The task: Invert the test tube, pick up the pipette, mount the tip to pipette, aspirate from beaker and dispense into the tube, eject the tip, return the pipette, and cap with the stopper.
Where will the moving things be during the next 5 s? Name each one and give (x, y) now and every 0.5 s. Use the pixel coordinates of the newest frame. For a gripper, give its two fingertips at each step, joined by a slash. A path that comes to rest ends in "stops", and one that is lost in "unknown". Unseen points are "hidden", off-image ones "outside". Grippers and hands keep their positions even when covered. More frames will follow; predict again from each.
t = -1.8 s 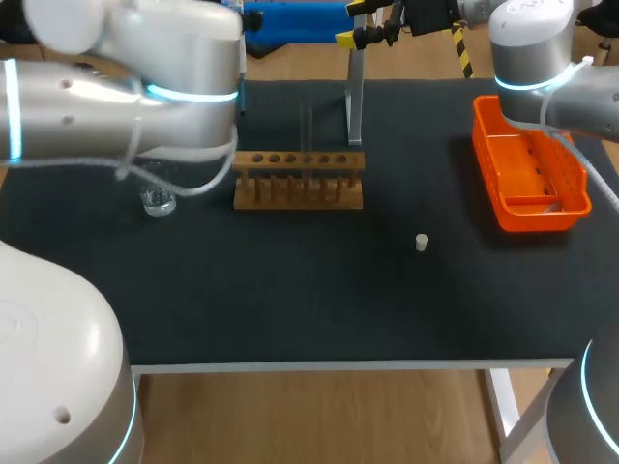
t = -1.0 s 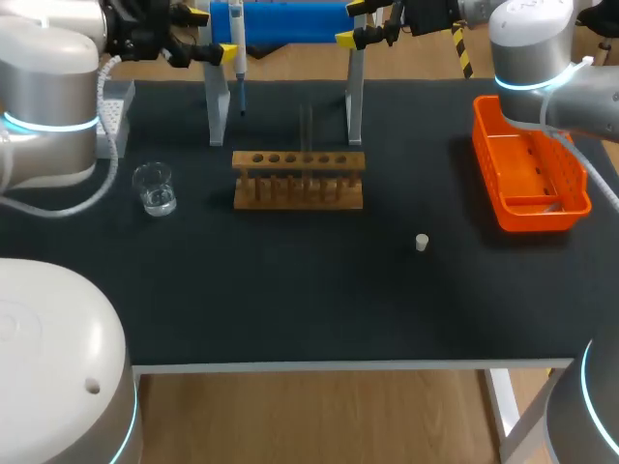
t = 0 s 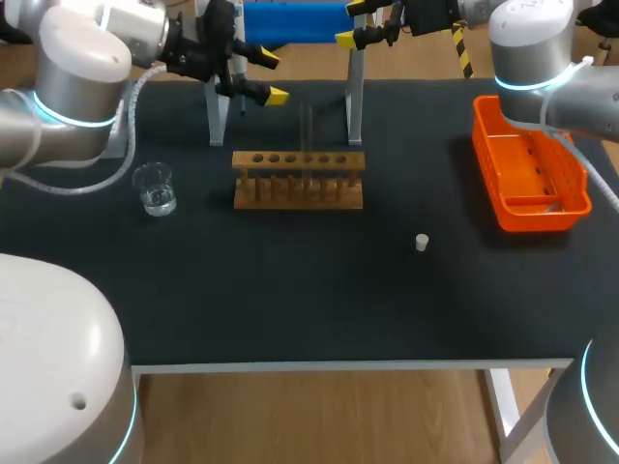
robot's left gripper: (280, 64)/(287, 94) (282, 65)/(288, 94) (296, 94)/(303, 123) (311, 100)/(317, 129) (313, 108)/(318, 137) (312, 111)/(318, 139) (311, 115)/(321, 144) stops
robot's right gripper: (334, 40)/(343, 13) (334, 40)/(343, 13) (334, 40)/(343, 13) (334, 39)/(343, 13) (334, 40)/(343, 13) (334, 39)/(343, 13) (334, 40)/(343, 13) (334, 40)/(343, 13) (334, 40)/(343, 13) (394, 95)/(401, 68) (437, 123)/(441, 92)

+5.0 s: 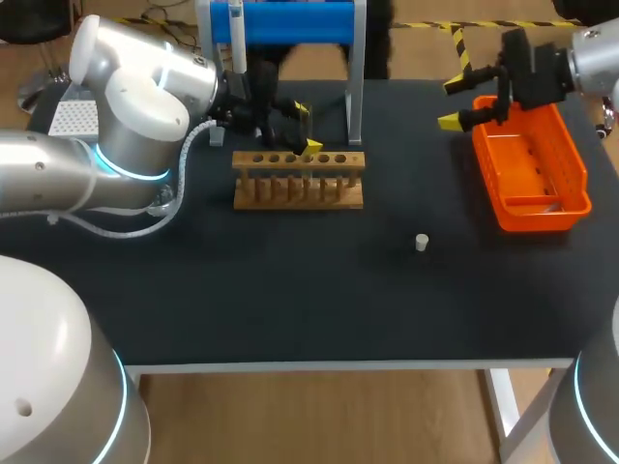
small white stopper: (422, 243) (422, 243) (422, 243) (422, 243) (422, 243) (422, 243) (422, 243) (422, 243) (421, 242) (421, 242) (420, 230)
robot's right gripper: (437, 123)/(441, 92) (452, 152)/(454, 121) (500, 211)/(504, 177) (469, 250)/(480, 215) (443, 254)/(455, 219) (428, 256)/(435, 233) (420, 254)/(428, 233) (415, 253)/(422, 234) (412, 249)/(418, 233) (410, 250)/(417, 235) (413, 246)/(416, 239)

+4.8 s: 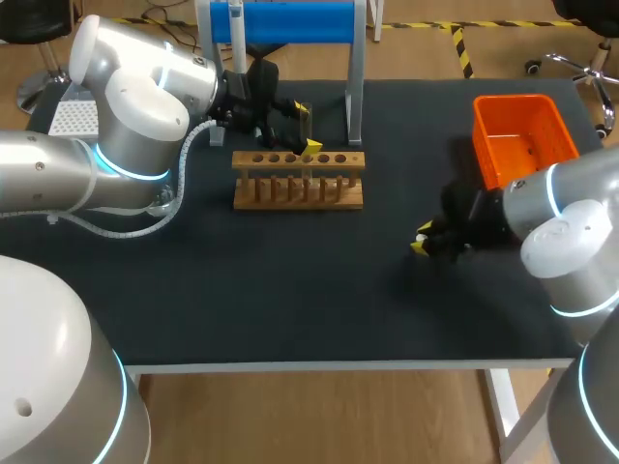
small white stopper: (421, 242) (418, 212) (415, 182) (412, 132) (416, 122) (416, 122) (416, 122) (413, 119) (368, 96) (329, 91) (319, 91)
robot's right gripper: (411, 248)/(416, 237) (413, 246)/(416, 240) (404, 215)/(406, 208) (404, 135)/(405, 128) (409, 125)/(409, 118) (408, 126)/(409, 118) (409, 126)/(409, 119) (405, 123)/(406, 115) (359, 99)/(360, 93) (319, 95)/(320, 89) (307, 97)/(308, 91)

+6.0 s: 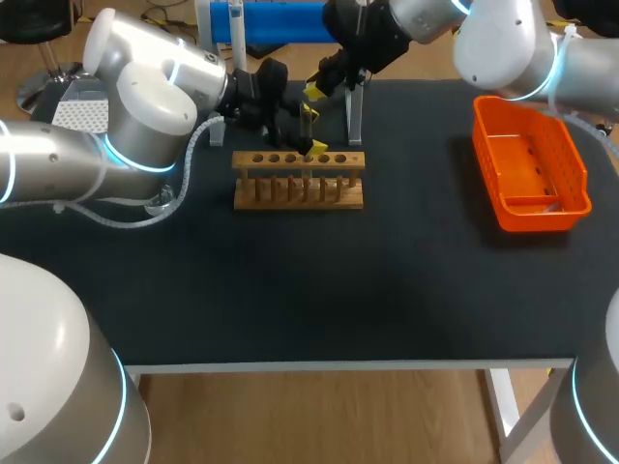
small white stopper: (311, 91) (311, 91) (311, 91) (306, 92) (305, 96) (306, 99) (304, 96) (305, 98) (305, 101) stops
robot's right gripper: (305, 95)/(306, 89) (305, 95)/(306, 89) (305, 95)/(306, 89) (300, 95)/(301, 89) (297, 98)/(299, 92) (299, 103)/(301, 97) (295, 99)/(297, 93) (296, 103)/(298, 97) (297, 107)/(299, 101) (297, 110)/(300, 101) (292, 110)/(303, 83)

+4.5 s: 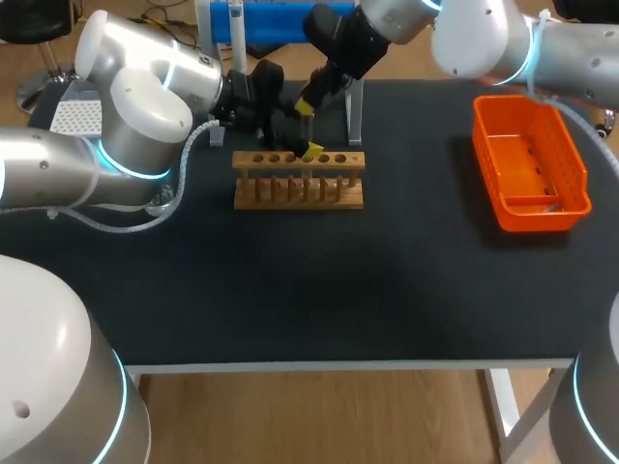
robot's right gripper: (296, 111)/(300, 100) (293, 109)/(304, 82) (303, 103)/(310, 72) (308, 100)/(312, 68) (309, 98)/(310, 63) (303, 92)/(304, 70) (295, 83)/(295, 82) (292, 85)/(292, 85) (291, 93)/(291, 93) (292, 93)/(292, 93) (294, 83)/(294, 81)

